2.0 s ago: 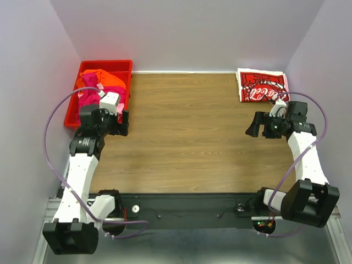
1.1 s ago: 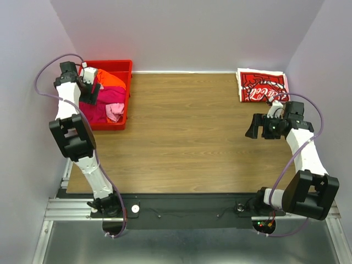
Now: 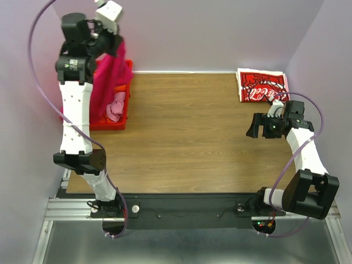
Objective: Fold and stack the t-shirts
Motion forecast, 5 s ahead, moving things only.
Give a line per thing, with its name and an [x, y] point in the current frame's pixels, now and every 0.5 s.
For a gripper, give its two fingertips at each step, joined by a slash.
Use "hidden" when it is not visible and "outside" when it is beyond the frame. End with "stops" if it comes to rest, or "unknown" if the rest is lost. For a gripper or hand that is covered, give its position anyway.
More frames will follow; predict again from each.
magenta t-shirt: [106, 85] [195, 80] [198, 127] [199, 130] [199, 130] [198, 131] [194, 135] [193, 139] stops
robot's left gripper: [121, 37]/[121, 37] [164, 24]/[164, 24] [153, 129]/[155, 130] [161, 113]/[166, 121] [187, 137]/[191, 145] [183, 134]/[183, 134] [139, 124]/[139, 124] [132, 121]/[136, 123] [180, 119]/[185, 125] [187, 127]/[187, 127] [170, 120]/[170, 120]
robot's right gripper: [247, 133]/[262, 134] [247, 133]/[262, 134] [246, 132]/[260, 132] [245, 135]/[253, 136] [238, 136]/[245, 138] [242, 135]/[242, 135] [254, 136]/[254, 136] [258, 143]/[258, 143] stops

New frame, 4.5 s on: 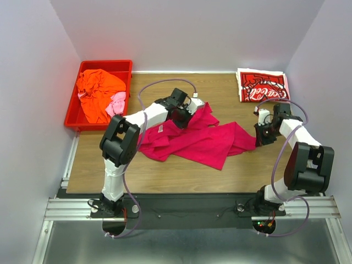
robot's left gripper: [187, 127]/[187, 127] [170, 120]/[170, 120] [152, 135]/[152, 135] [147, 134]/[150, 141] [169, 95]/[173, 100] [166, 100]/[170, 105] [165, 97]/[170, 102] [186, 106]/[190, 110] [187, 109]/[191, 113] [187, 112]/[190, 116] [189, 114]/[189, 114]
robot's right gripper: [256, 146]/[256, 146] [257, 145]/[257, 145] [263, 143]/[263, 143] [255, 146]/[257, 144] [220, 164]/[222, 159] [217, 170]/[218, 165] [218, 169]/[218, 168] [218, 167]/[219, 166] [219, 169]/[222, 162] stops

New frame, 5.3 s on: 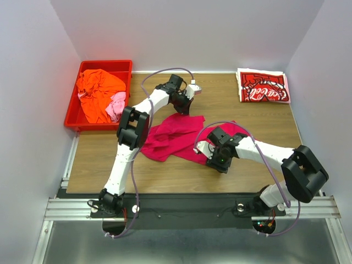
magenta t-shirt: [191, 140] [191, 140] [181, 125] [184, 122] [198, 138] [205, 148] [205, 148] [205, 148] [205, 147] [208, 145] [207, 144]
robot's left gripper: [189, 114]/[189, 114] [187, 114]/[187, 114] [151, 75]/[151, 75] [122, 60]/[122, 60] [129, 77]/[129, 77] [132, 89]/[132, 89] [138, 89]/[138, 89] [138, 89]/[138, 89] [137, 84]/[137, 84] stops
robot's right gripper: [220, 172]/[222, 165] [220, 167]/[220, 167] [240, 131]/[240, 131] [266, 117]/[266, 117] [275, 167]/[275, 167] [265, 142]/[271, 127] [240, 137]/[247, 132] [214, 135]/[220, 130] [215, 132]/[216, 131] [221, 111]/[221, 111] [209, 144]/[209, 144]

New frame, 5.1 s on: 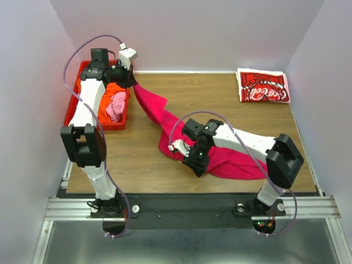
magenta t-shirt: [201, 145] [201, 148] [201, 148] [201, 148] [201, 148] [209, 143] [206, 113] [203, 98] [203, 126] [195, 154] [198, 149]
robot's left gripper: [136, 82]/[136, 82] [137, 84]/[137, 84] [137, 85]/[137, 85] [137, 86]/[137, 86] [137, 86]/[137, 86] [136, 86]/[136, 86] [125, 60]/[125, 60] [88, 48]/[88, 48] [26, 63]/[26, 63] [110, 67]/[110, 67] [143, 85]/[143, 85]
robot's right gripper: [198, 175]/[199, 171] [218, 152]/[221, 146] [224, 158]/[228, 155] [223, 162]/[228, 159] [222, 164]/[225, 162] [233, 140]/[233, 140] [280, 76]/[280, 76] [325, 61]/[325, 61] outside [290, 91]/[290, 91] [260, 113]/[260, 113]

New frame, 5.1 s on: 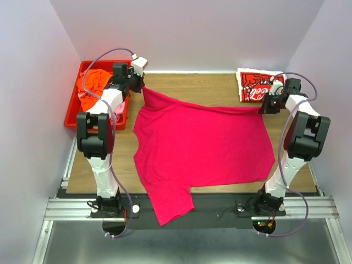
magenta t-shirt: [199, 147] [199, 146] [199, 150] [200, 155] [199, 157] [199, 157] [199, 157] [199, 151] [200, 142] stops
robot's left gripper: [143, 84]/[143, 84] [144, 85]/[144, 85] [146, 103]/[146, 103] [142, 117]/[142, 117] [143, 135]/[147, 141] [145, 111]/[150, 116] [144, 115]/[148, 119] [148, 107]/[148, 107] [147, 97]/[150, 99] [165, 112]/[169, 115] [164, 114]/[168, 117]
robot's right gripper: [259, 112]/[259, 112] [261, 103]/[261, 103] [264, 105]/[264, 105] [269, 112]/[269, 112] [265, 128]/[272, 127] [266, 115]/[272, 113] [256, 123]/[260, 122] [260, 120]/[263, 119] [257, 110]/[263, 109] [257, 107]/[263, 107] [256, 111]/[261, 111]

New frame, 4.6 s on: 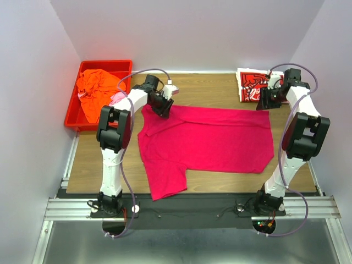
robot's left gripper: [165, 114]/[169, 117] [165, 113]/[168, 116] [169, 116]/[169, 116] [180, 125]/[180, 125] [166, 125]/[169, 129] [151, 131]/[153, 134] [153, 122]/[156, 125] [152, 137]/[154, 142] [154, 144]/[156, 150] [153, 156]/[155, 161] [156, 164]/[157, 166]
robot's right gripper: [257, 109]/[263, 109] [255, 111]/[261, 111] [255, 112]/[261, 111] [255, 112]/[261, 112] [248, 118]/[253, 117] [246, 133]/[249, 132] [247, 125]/[251, 124] [261, 151]/[267, 146] [268, 165]/[273, 159] [270, 156]/[270, 156] [273, 150]/[273, 150]

